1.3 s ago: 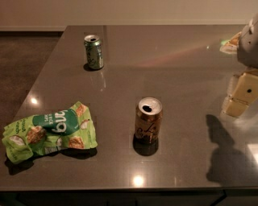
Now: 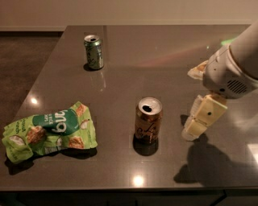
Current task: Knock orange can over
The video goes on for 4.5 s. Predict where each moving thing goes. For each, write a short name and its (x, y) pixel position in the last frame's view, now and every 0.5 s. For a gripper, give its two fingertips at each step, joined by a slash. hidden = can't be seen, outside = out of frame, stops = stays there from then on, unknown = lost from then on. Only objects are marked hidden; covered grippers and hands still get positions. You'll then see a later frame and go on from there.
orange can: (148, 120) (148, 120) (148, 120) (147, 119) (149, 113) (155, 106) (164, 97) (168, 93) stops
robot gripper: (185, 136)/(188, 74) (162, 141)/(170, 79) (148, 140)/(157, 84) (140, 133)/(147, 95) (140, 123)/(145, 97) (146, 114)/(149, 91) (156, 104)/(158, 84) (161, 102)/(161, 82) stops

